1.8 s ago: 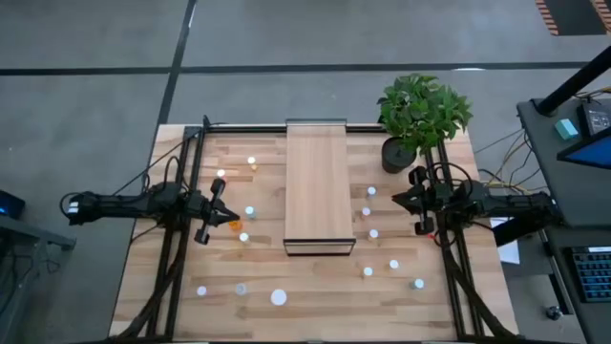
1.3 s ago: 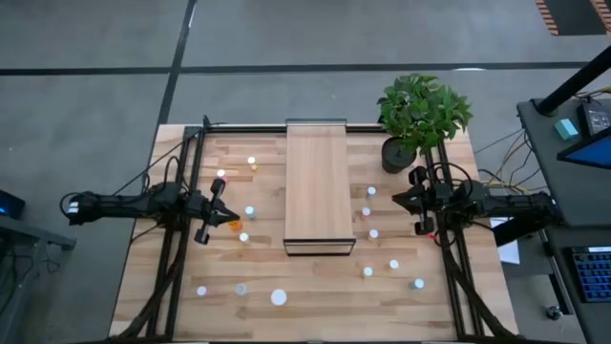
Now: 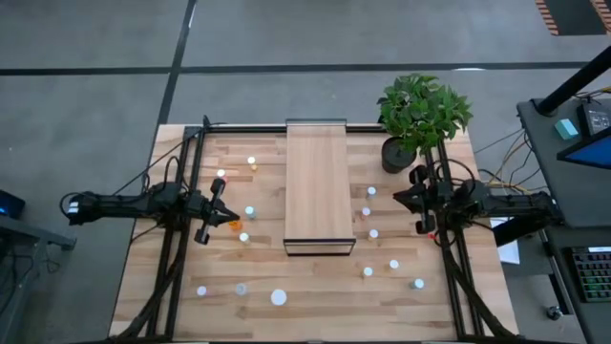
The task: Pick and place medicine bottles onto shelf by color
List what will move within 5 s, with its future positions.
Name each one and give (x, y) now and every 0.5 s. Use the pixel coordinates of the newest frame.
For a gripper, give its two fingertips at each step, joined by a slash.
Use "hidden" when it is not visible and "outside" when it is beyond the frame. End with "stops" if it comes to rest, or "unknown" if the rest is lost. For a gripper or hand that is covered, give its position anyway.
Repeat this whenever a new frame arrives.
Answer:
robot's left gripper: (241, 220)/(241, 220) (241, 220)/(241, 220) (225, 201)/(225, 201) (175, 184)/(175, 184) (159, 178)/(159, 178) (168, 159)/(168, 159) (202, 146)/(202, 146) (215, 147)/(215, 147) stops
robot's right gripper: (388, 198)/(388, 198) (385, 193)/(385, 192) (364, 176)/(364, 176) (371, 189)/(371, 188) (412, 218)/(412, 217) (390, 232)/(390, 231) (375, 243)/(375, 243) (373, 242)/(373, 234) (374, 243)/(375, 228) (371, 244)/(373, 231) (372, 241)/(373, 234)

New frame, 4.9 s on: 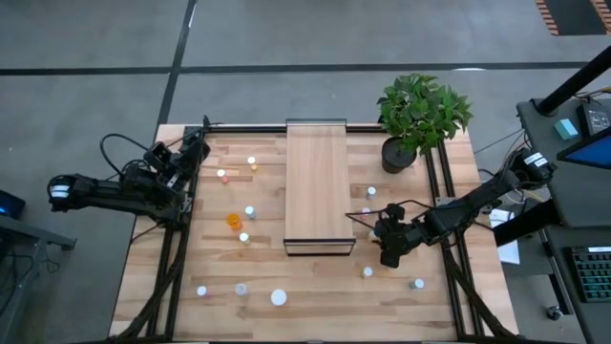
yellow medicine bottle with white cap: (372, 236) (373, 236) (375, 233) hidden hidden hidden hidden hidden hidden (299, 137) (299, 137)
robot's left gripper: (212, 145)/(212, 145) (212, 144)/(212, 144) (212, 144)/(212, 144) (212, 141)/(212, 141) (210, 140)/(210, 140) (207, 140)/(207, 140) (206, 139)/(206, 139) (204, 139)/(204, 139) (209, 140)/(209, 140) (220, 143)/(220, 143) (245, 153)/(245, 153)
robot's right gripper: (372, 241)/(373, 233) (372, 240)/(372, 235) (374, 236)/(375, 230) (356, 206)/(359, 201) (307, 154)/(310, 150) (302, 133)/(306, 129) (298, 134)/(301, 130) (298, 138)/(304, 132) (298, 133)/(307, 126) (322, 178)/(324, 165) (357, 210)/(356, 201)

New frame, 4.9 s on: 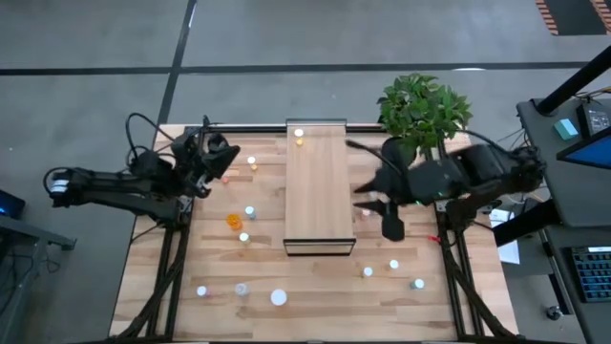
teal medicine bottle with white cap: (250, 213) (250, 213) (250, 213) hidden hidden hidden hidden hidden hidden (257, 210) (285, 202)
robot's left gripper: (240, 149)/(240, 149) (261, 184)/(261, 184) (269, 204)/(269, 204) (267, 207)/(267, 208) (251, 210)/(253, 220) (250, 205)/(252, 217) (249, 207)/(251, 219) (251, 210)/(252, 215) (253, 206)/(254, 212) (257, 204)/(258, 211) (288, 193)/(289, 199)
robot's right gripper: (353, 203)/(354, 193) (374, 215)/(374, 210) (388, 201)/(388, 200) (379, 186)/(379, 186) (381, 181)/(381, 181) (377, 188)/(377, 188) stops

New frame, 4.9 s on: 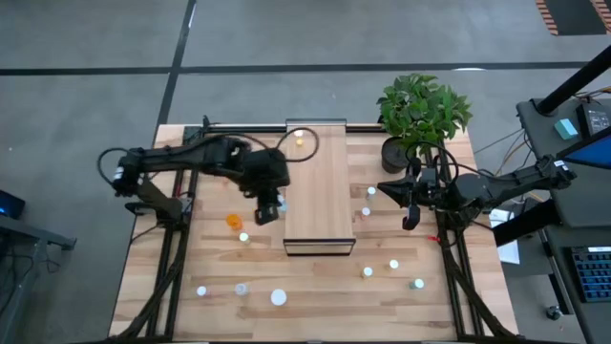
teal medicine bottle with white cap: (281, 204) (300, 195) hidden hidden (297, 190) stops
robot's left gripper: (281, 196)/(282, 202) (298, 189)/(298, 195) (298, 186)/(298, 194) (298, 184)/(299, 192) (297, 178)/(298, 191) (288, 163)/(290, 177) (286, 146)/(288, 161) stops
robot's right gripper: (377, 185)/(377, 185) (377, 186)/(377, 186) (377, 186)/(377, 186) (377, 186)/(377, 186) (376, 188)/(376, 188) (376, 217)/(376, 217) (377, 220)/(377, 219) (365, 217)/(369, 207) (360, 218)/(366, 206) (361, 215)/(364, 209) (362, 221)/(365, 216)

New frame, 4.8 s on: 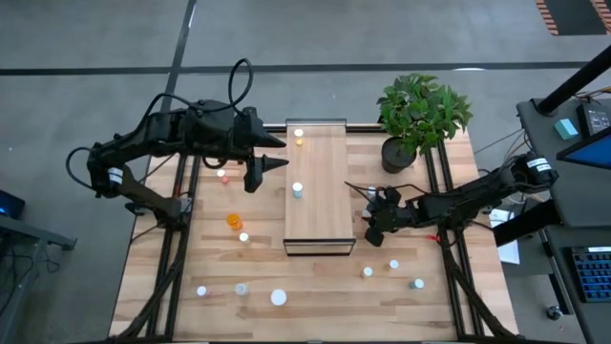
pink medicine bottle with white cap: (366, 215) (360, 203) (336, 173) (313, 149) hidden hidden hidden (305, 156) stops
robot's left gripper: (286, 146)/(288, 161) (281, 144)/(283, 159) (270, 137)/(272, 153) (255, 129)/(257, 145) (252, 126)/(255, 142) (253, 126)/(255, 142) (255, 125)/(258, 141) (257, 133)/(261, 148) (253, 153)/(259, 165) (222, 172)/(232, 178) (220, 164)/(229, 170)
robot's right gripper: (361, 217)/(364, 211) (365, 210)/(368, 204) (326, 180)/(329, 173) (306, 146)/(310, 141) (304, 154)/(308, 150) (302, 154)/(307, 150) (300, 153)/(308, 145) (307, 150)/(314, 140) (352, 173)/(355, 162) (359, 182)/(361, 172) (353, 194)/(354, 185)

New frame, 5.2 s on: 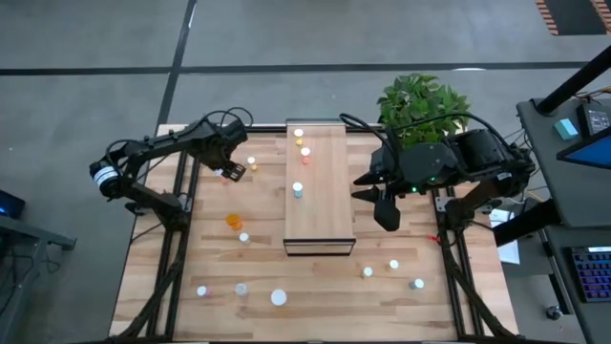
pink medicine bottle with white cap: (221, 176) (221, 176) (221, 176) hidden hidden hidden (292, 225) hidden hidden hidden hidden
robot's left gripper: (216, 167)/(226, 173) (218, 169)/(227, 175) (219, 173)/(224, 176) (218, 173)/(222, 176) (229, 174)/(233, 177) (248, 211)/(250, 216) (284, 217)/(286, 223) (293, 209)/(294, 215) stops

